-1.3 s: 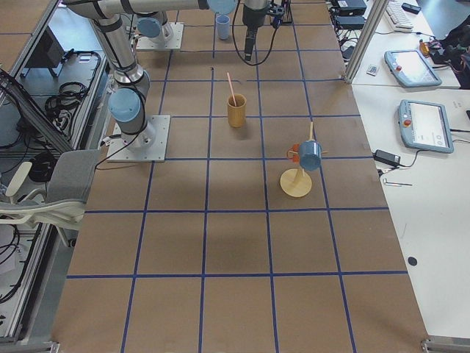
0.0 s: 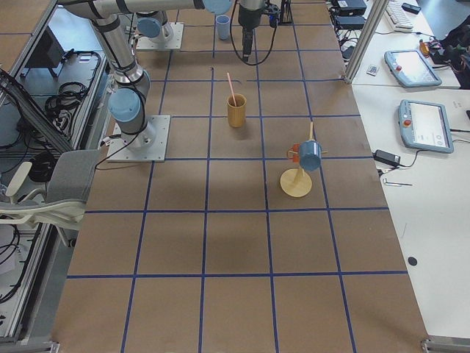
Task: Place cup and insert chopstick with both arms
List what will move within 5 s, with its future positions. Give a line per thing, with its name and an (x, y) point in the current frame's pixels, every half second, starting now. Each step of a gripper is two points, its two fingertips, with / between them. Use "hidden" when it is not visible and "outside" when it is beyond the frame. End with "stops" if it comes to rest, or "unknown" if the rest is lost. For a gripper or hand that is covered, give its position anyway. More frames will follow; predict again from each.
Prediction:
light blue cup: (222, 27) (222, 27) (222, 27) hidden hidden (222, 27) (222, 27) hidden hidden hidden (231, 70)
pink chopstick: (233, 93) (233, 93) (233, 93) (233, 93) (233, 93) (233, 93) (233, 93) (233, 93) (233, 93) (236, 91) (241, 84)
right gripper: (245, 63)/(246, 57) (244, 63)/(245, 58) (242, 66)/(243, 60) (238, 71)/(238, 66) (233, 76)/(233, 71) (226, 84)/(226, 78) (224, 85)/(225, 81) (225, 85)/(225, 81) (226, 83)/(227, 81) (230, 76)/(230, 74) (234, 66)/(234, 64)
left gripper: outside outside outside outside outside (222, 21)/(222, 17) (221, 22)/(221, 19) (226, 23)/(226, 20) (232, 25)/(232, 22) (232, 44)/(232, 42) (231, 63)/(231, 60)

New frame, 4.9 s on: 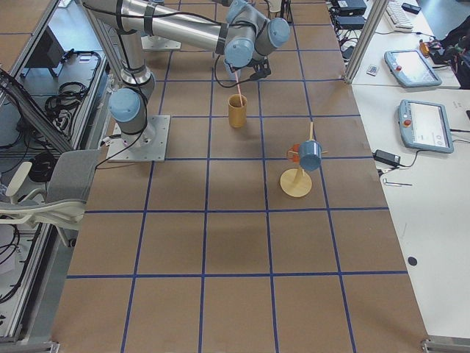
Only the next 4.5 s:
pink chopstick: (239, 88) (244, 73) (248, 58) (248, 47) (242, 42) (238, 44) (235, 55) stops
right gripper: (232, 70)/(232, 68) (237, 56)/(237, 53) (243, 41)/(243, 39) (244, 32)/(244, 29) (239, 28)/(239, 26) (236, 31)/(236, 29) (234, 43)/(234, 40) (237, 45)/(237, 41) (242, 43)/(241, 37) (249, 52)/(249, 47)

